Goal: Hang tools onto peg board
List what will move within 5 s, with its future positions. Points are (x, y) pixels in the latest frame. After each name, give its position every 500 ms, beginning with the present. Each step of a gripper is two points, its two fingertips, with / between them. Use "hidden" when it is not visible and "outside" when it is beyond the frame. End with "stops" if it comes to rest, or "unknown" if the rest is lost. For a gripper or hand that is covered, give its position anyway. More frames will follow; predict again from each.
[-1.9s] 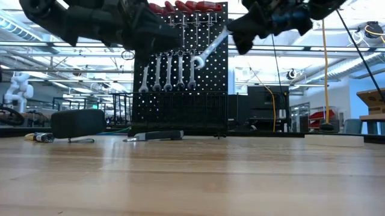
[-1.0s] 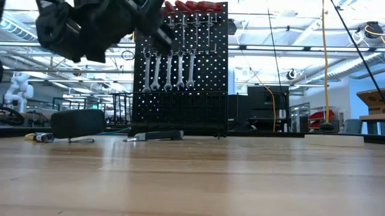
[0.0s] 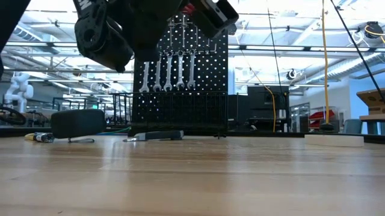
silver combination wrench: hidden hidden hidden hidden hidden (232, 33) (189, 40) (200, 58) (199, 58) (199, 62) (202, 65)
robot's left gripper: outside outside outside outside outside (248, 39)/(248, 39) (203, 48)/(203, 48) (212, 65)/(212, 65) (211, 64)/(211, 64) (209, 68)/(209, 68) (208, 73)/(208, 72)
robot's right gripper: outside outside outside outside outside/(259, 8) (271, 37)/(265, 36) (277, 49)/(272, 49) (265, 48)/(262, 48) (258, 56)/(255, 54) (254, 55)/(251, 54) (253, 53)/(250, 52)

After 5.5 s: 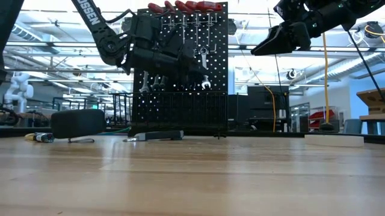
robot's left gripper: (206, 76)/(210, 72) (213, 72)/(216, 68) (214, 81)/(218, 78) (208, 48)/(211, 45) (166, 30)/(167, 26) (154, 41)/(155, 38) (151, 45)/(149, 41) (146, 82)/(145, 79) (151, 114)/(153, 114) (152, 117)/(157, 117) (158, 139)/(163, 141)
robot's right gripper: (253, 53)/(250, 53) (253, 54)/(251, 53) (253, 53)/(250, 52) (226, 64)/(225, 64) (219, 80)/(219, 80) (223, 83)/(223, 83) (225, 78)/(225, 78) (239, 70)/(239, 70) (241, 67)/(241, 67) stops

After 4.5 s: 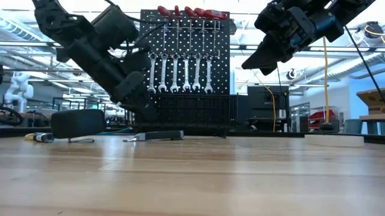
black and silver utility knife: (154, 136) (156, 136) (158, 136) (174, 77) (180, 61) (180, 81) (179, 116) (178, 121) stops
robot's left gripper: (152, 117)/(157, 117) (158, 139)/(163, 141) (158, 140)/(161, 142) (176, 84)/(177, 84) (182, 59)/(182, 63) (181, 80)/(180, 84) (184, 76)/(184, 84) (186, 66)/(185, 73) (191, 49)/(186, 54) (182, 32)/(172, 29) (137, 27)/(126, 22)
robot's right gripper: (242, 66)/(242, 66) (242, 67)/(242, 67) (245, 71)/(245, 71) (246, 71)/(246, 71) (251, 75)/(251, 75) (251, 78)/(251, 78) (253, 80)/(253, 80) (271, 93)/(271, 93) (307, 101)/(307, 101) (311, 98)/(311, 98) (320, 71)/(320, 77)

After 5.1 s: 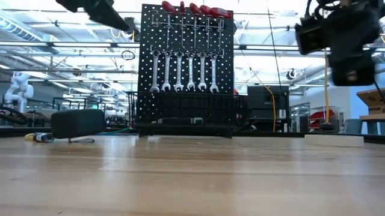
gray tape roll: hidden hidden hidden hidden hidden (276, 47) (218, 35) (207, 79) (204, 110) (198, 120) (197, 122)
robot's left gripper: (130, 29)/(121, 23) (126, 42)/(116, 36) (129, 38)/(120, 31) (129, 37)/(120, 30) (129, 37)/(120, 30) (134, 36)/(126, 29) (143, 52)/(133, 48) (149, 65)/(139, 62) (149, 63)/(138, 59) (149, 63)/(138, 59) (153, 56)/(143, 50)
robot's right gripper: (333, 65)/(334, 76) outside outside outside outside (283, 46)/(284, 53) (211, 26)/(213, 25) (197, 72)/(201, 68) (196, 85)/(203, 80) (199, 83)/(207, 78) (285, 85)/(288, 87)

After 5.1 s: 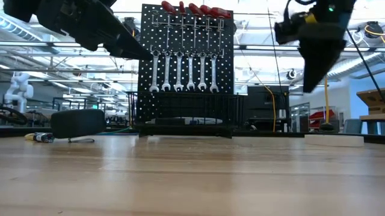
white masking tape roll: (334, 140) (334, 140) (334, 139) (297, 112) (230, 51) (213, 69) (209, 91) (204, 109) (203, 116) stops
robot's left gripper: (152, 56)/(143, 50) (153, 56)/(144, 50) (154, 57)/(146, 52) (154, 57)/(146, 52) (156, 54)/(147, 49) (154, 57)/(145, 53) (152, 62)/(143, 58) (151, 61)/(140, 56) (110, 65)/(99, 55) (58, 99)/(52, 98) (59, 93)/(66, 96)
robot's right gripper: (303, 92)/(306, 92) (326, 133)/(331, 130) (330, 148)/(333, 146) (306, 130)/(307, 130) (211, 24)/(212, 26) (199, 72)/(201, 72) (200, 83)/(203, 83) (199, 87)/(207, 88) (212, 68)/(218, 72) (215, 53)/(218, 59) (150, 71)/(152, 73)

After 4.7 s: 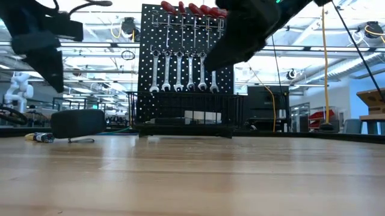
black and yellow tape measure: (78, 124) (78, 124) (94, 125) (109, 126) (112, 126) (116, 126) (108, 125) (107, 125) (107, 125) (113, 124) (119, 123)
robot's left gripper: (62, 91)/(62, 93) (61, 103)/(65, 105) (79, 128)/(79, 128) (117, 92)/(117, 92) (94, 119)/(94, 119) (95, 133)/(95, 133) (75, 125)/(75, 124) (100, 87)/(100, 87) (109, 120)/(109, 120) (75, 125)/(75, 125) (67, 108)/(67, 108)
robot's right gripper: (207, 65)/(208, 69) (141, 98)/(141, 98) (138, 103)/(138, 103) (150, 110)/(150, 110) (150, 110)/(150, 110) (124, 131)/(124, 131) (157, 111)/(157, 111) (124, 111)/(124, 111) (117, 111)/(117, 111) (153, 128)/(153, 128) (160, 118)/(160, 118)

